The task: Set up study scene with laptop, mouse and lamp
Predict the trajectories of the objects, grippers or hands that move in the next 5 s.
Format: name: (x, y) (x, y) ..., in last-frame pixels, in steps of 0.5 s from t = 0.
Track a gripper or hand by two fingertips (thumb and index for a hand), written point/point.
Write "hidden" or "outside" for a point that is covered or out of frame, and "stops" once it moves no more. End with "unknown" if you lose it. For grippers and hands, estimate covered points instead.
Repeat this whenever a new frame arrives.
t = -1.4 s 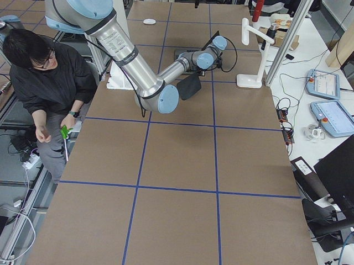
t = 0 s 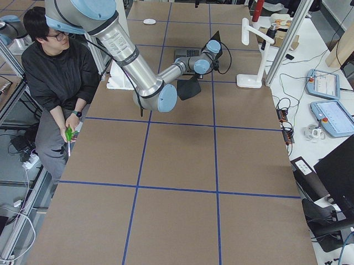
hand on the left: (68, 136)/(67, 142) (68, 136)/(67, 142) (68, 136)/(67, 142) (68, 136)/(67, 142) (68, 136)/(67, 142) (68, 136)/(67, 142) (67, 135)/(67, 141) (67, 133)/(66, 139) (67, 132)/(65, 138) (65, 131)/(64, 136) (64, 129)/(63, 135)
robot's left gripper: outside/(196, 8) outside/(196, 8) outside/(196, 8) outside/(196, 8) outside/(196, 8) outside/(196, 8) outside/(190, 7) (184, 2)/(183, 9) (177, 3)/(177, 9) (171, 5)/(172, 11) (167, 8)/(168, 14)
robot's right gripper: (195, 77)/(195, 77) (196, 78)/(196, 78) (196, 78)/(196, 79) (197, 74)/(198, 82) (202, 72)/(203, 82) (207, 75)/(208, 86) (209, 83)/(208, 95) (211, 98)/(211, 111) (209, 118)/(211, 132) (204, 127)/(206, 142) (202, 127)/(203, 142)

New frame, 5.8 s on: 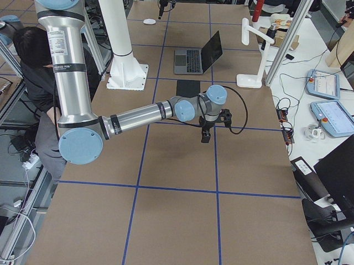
white computer mouse: (149, 22) (149, 22) (149, 22) (149, 22) (149, 22) (149, 22) (149, 22) (149, 22) (148, 22) (149, 26) (150, 31)
robot's left gripper: (160, 14)/(159, 19) (156, 15)/(155, 21) (154, 16)/(153, 21) (153, 16)/(152, 22) (153, 18)/(151, 23) (153, 19)/(151, 24) (152, 19)/(150, 24) (151, 19)/(149, 24) (149, 20)/(148, 23) (149, 21)/(148, 25) (150, 29)/(150, 33)

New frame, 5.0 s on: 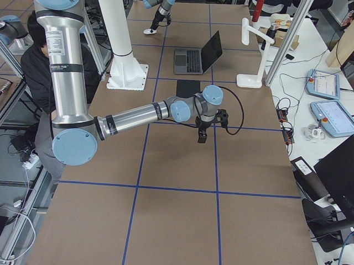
white computer mouse: (150, 31) (148, 33) (150, 38) (159, 44) (169, 51) (177, 62) (184, 71) (188, 79) (189, 83) (190, 87) (191, 89)
robot's left gripper: (150, 29)/(150, 33) (149, 32)/(150, 35) (150, 36)/(151, 39) (159, 43)/(161, 45) (169, 50)/(171, 52) (177, 59)/(179, 62) (185, 69)/(187, 72) (187, 77)/(189, 80) (187, 81)/(190, 85) (189, 84)/(191, 87) (188, 82)/(192, 88)
robot's right gripper: (198, 127)/(200, 141) (198, 127)/(199, 142) (198, 128)/(199, 143) (197, 128)/(199, 143) (197, 130)/(199, 144) (197, 131)/(198, 146) (197, 131)/(198, 146) (197, 132)/(198, 147) stops

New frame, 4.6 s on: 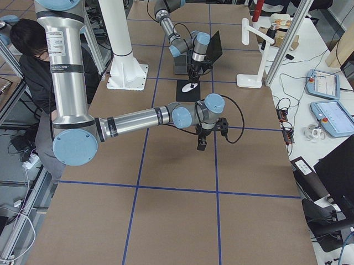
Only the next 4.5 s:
robot's left gripper: (189, 84)/(191, 88) (188, 82)/(192, 88) (187, 80)/(192, 85) (186, 68)/(190, 73) (191, 44)/(194, 48) (194, 20)/(194, 26) (196, 4)/(194, 9) outside stops
robot's right gripper: (198, 134)/(199, 149) (198, 134)/(199, 149) (198, 134)/(199, 149) (200, 132)/(201, 147) (202, 137)/(203, 152) (200, 143)/(200, 158) (197, 148)/(196, 165) (190, 158)/(188, 176) (182, 167)/(178, 186) (177, 173)/(171, 192)

